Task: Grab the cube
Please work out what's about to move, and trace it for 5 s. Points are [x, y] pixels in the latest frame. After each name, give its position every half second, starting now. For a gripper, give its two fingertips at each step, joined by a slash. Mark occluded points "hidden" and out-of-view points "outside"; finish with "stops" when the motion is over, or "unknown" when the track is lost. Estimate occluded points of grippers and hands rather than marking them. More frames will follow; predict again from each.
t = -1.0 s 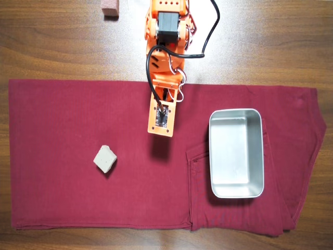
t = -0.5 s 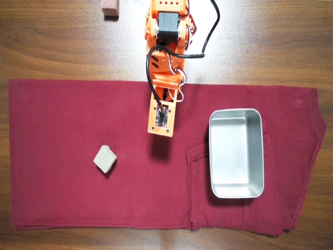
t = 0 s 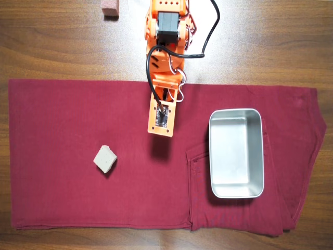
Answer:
grey stone cube: [105, 159] [105, 159] [105, 159] [105, 159] [98, 165] [132, 167] [197, 164] hidden hidden hidden [225, 142]
orange robot gripper: [160, 119]/[164, 119] [159, 119]/[163, 120] [94, 148]/[121, 159] [95, 155]/[120, 170] [89, 162]/[109, 176] [123, 165]/[142, 173] [188, 165]/[208, 165] [225, 159]/[256, 152] [224, 156]/[264, 149] [210, 154]/[247, 149] [175, 147]/[189, 146]

